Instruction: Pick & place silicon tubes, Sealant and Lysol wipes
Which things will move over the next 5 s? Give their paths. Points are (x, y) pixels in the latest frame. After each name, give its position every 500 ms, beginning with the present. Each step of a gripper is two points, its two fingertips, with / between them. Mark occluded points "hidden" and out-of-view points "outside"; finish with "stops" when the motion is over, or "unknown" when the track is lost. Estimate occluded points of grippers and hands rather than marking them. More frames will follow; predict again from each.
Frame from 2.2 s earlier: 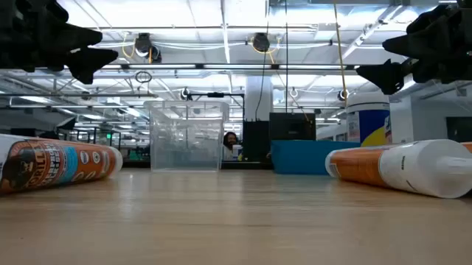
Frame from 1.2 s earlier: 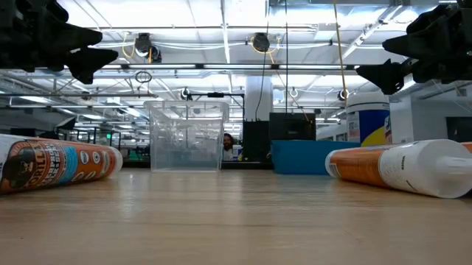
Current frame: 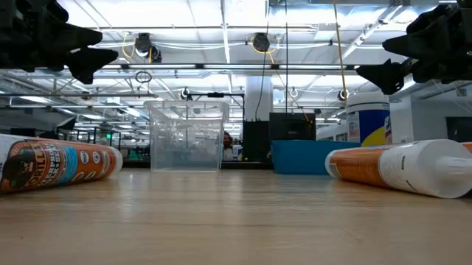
robot's right gripper: (377, 56)/(354, 79) (377, 56)/(354, 79) (377, 56)/(354, 79) (377, 56)/(354, 79) (377, 56)/(354, 78) (377, 56)/(354, 79) (377, 51)/(354, 78) (368, 39)/(352, 73) (368, 38)/(352, 73) (364, 39)/(352, 78) (356, 36)/(343, 76)

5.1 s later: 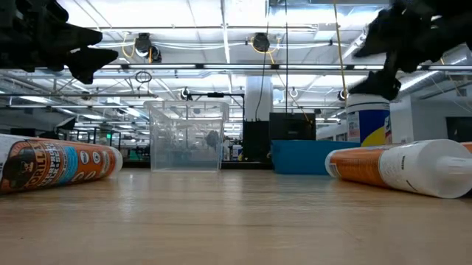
orange and white sealant tube: (405, 168) (405, 168) (408, 168) (404, 168) (384, 167) (362, 167) (334, 167) (315, 167) (299, 167) (291, 167) (288, 167)
orange and white sealant tube: (466, 166) (467, 166) (468, 166) (465, 167) (454, 168) (440, 169) (416, 169) (400, 169) (384, 169) (374, 169) (372, 169)
blue and white silicone tube: hidden hidden hidden hidden hidden hidden hidden hidden (391, 100) (332, 45) (313, 32)
robot's right gripper: (347, 62)/(345, 94) outside outside (457, 161)/outside (443, 153)/outside (396, 127)/(437, 145) (451, 195)/outside (456, 198)/outside (377, 136)/(387, 143) (297, 22)/(296, 33) (290, 20)/(286, 29)

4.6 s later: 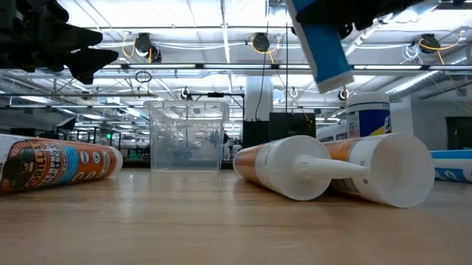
blue and white silicone tube: (317, 31) (311, 32) (306, 33) (300, 35) (343, 43) (361, 60) (361, 64) (362, 55) (342, 46) (318, 37) (297, 29)
robot's left gripper: (119, 55)/(104, 40) (120, 54)/(105, 39) (120, 46)/(107, 31) (123, 54)/(116, 41) (123, 57)/(119, 45) (123, 58)/(120, 46) (124, 61)/(121, 47) (163, 46)/(164, 35) (229, 12)/outside (267, 21)/(270, 5) (283, 9)/outside
robot's right gripper: (290, 17)/(288, 27) (288, 19)/(285, 28) (278, 30)/(278, 39) (288, 35)/(285, 44) (340, 38)/(338, 46) (345, 63)/(343, 69) (346, 68)/(343, 74) (347, 57)/(343, 65) (333, 33)/(329, 42) (298, 31)/(295, 40) (279, 26)/(276, 36)

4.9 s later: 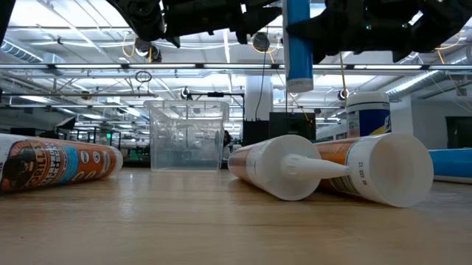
blue and white silicone tube: (298, 29) (291, 28) (285, 27) (279, 27) (279, 30) (279, 31) (277, 32) (273, 33) (269, 35) (262, 40) (256, 45)
robot's left gripper: (283, 7)/outside (283, 10)/outside (284, 12)/outside (284, 9)/outside (283, 13)/outside (283, 14)/outside (282, 17)/(286, 3) (283, 22)/(286, 11) (274, 17)/(276, 6) (266, 22)/(269, 13) (265, 26)/(268, 18)
robot's right gripper: (281, 27)/(278, 37) (275, 27)/(272, 37) (264, 29)/(262, 39) (263, 24)/(261, 35) (262, 27)/(260, 38) (262, 27)/(260, 38) (262, 28)/(260, 39) (263, 28)/(259, 43) (279, 27)/(274, 41) (314, 45)/(310, 56) (335, 72)/(330, 82)

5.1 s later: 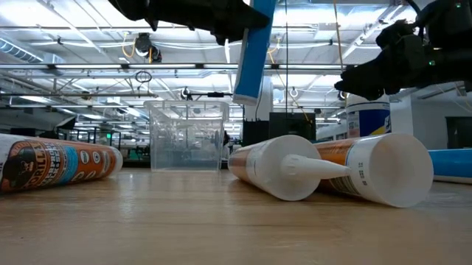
blue and white silicone tube: (254, 46) (221, 34) (189, 31) (160, 43) (130, 54) (135, 51) (159, 27) (169, 51) (175, 90) (181, 128) (194, 157)
clear plastic bin: (187, 135) (187, 135) (187, 135) (187, 135) (187, 135) (187, 135) (187, 135) (187, 135) (187, 135) (187, 135) (196, 134)
robot's left gripper: (264, 28)/(268, 21) (242, 19)/(245, 13) (201, 7)/(204, 3) (168, 17)/(173, 16) (137, 41)/(141, 36) (147, 45)/(146, 33) (160, 3)/outside (192, 55)/(200, 47) (185, 89)/(196, 82) (181, 92)/(196, 84) (182, 92)/(198, 83)
robot's right gripper: (336, 73)/(331, 83) (339, 80)/(334, 90) (340, 79)/(335, 88) (341, 82)/(335, 91) (341, 80)/(335, 89) (340, 79)/(335, 88) stops

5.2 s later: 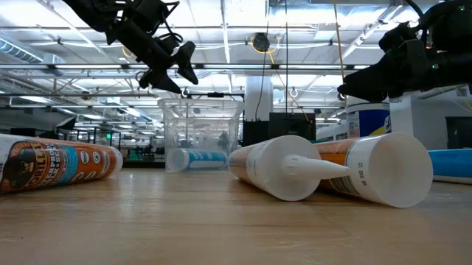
robot's left gripper: (183, 91)/(198, 83) (216, 63)/(218, 50) (218, 60)/(217, 48) (225, 77)/(225, 70) (227, 83)/(228, 78) stops
robot's right gripper: (339, 77)/(334, 86) (340, 67)/(334, 81) (363, 96)/(363, 101) (450, 141)/(463, 142) (469, 176)/outside outside outside stops

